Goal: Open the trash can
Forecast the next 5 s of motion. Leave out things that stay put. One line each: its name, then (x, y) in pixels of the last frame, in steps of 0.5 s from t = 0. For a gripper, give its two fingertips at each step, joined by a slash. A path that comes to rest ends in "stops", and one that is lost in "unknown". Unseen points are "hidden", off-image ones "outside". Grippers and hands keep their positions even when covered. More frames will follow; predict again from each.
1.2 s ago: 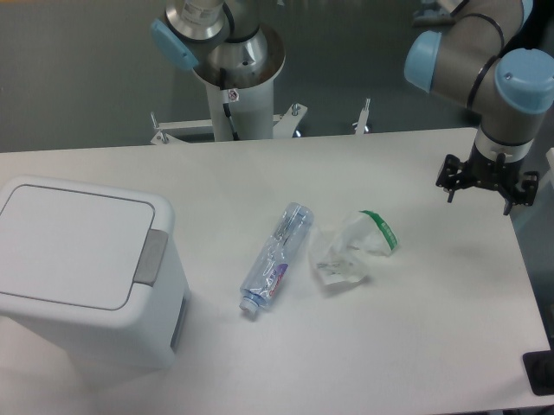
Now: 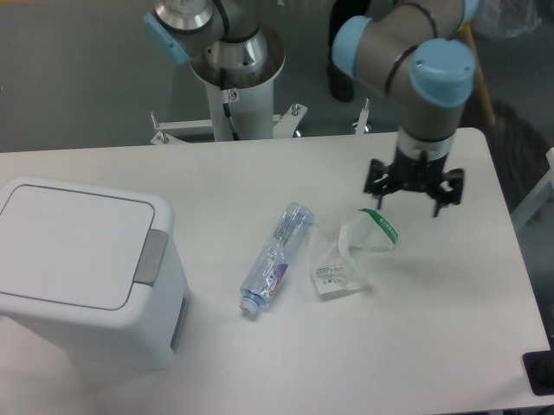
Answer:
white trash can lid: (73, 246) (73, 246) (73, 246) (73, 246) (73, 246) (73, 246) (73, 246) (49, 232) (19, 213) (9, 213) (9, 213)
gripper: (434, 209)/(381, 204) (378, 205)/(325, 193) (339, 232)/(280, 226) (297, 265)/(231, 260) (249, 272)/(183, 264) (227, 268)/(161, 259) (225, 268)/(160, 260) (224, 270)/(160, 262) (224, 273)/(161, 264) (225, 273)/(160, 263) (330, 268)/(264, 264)

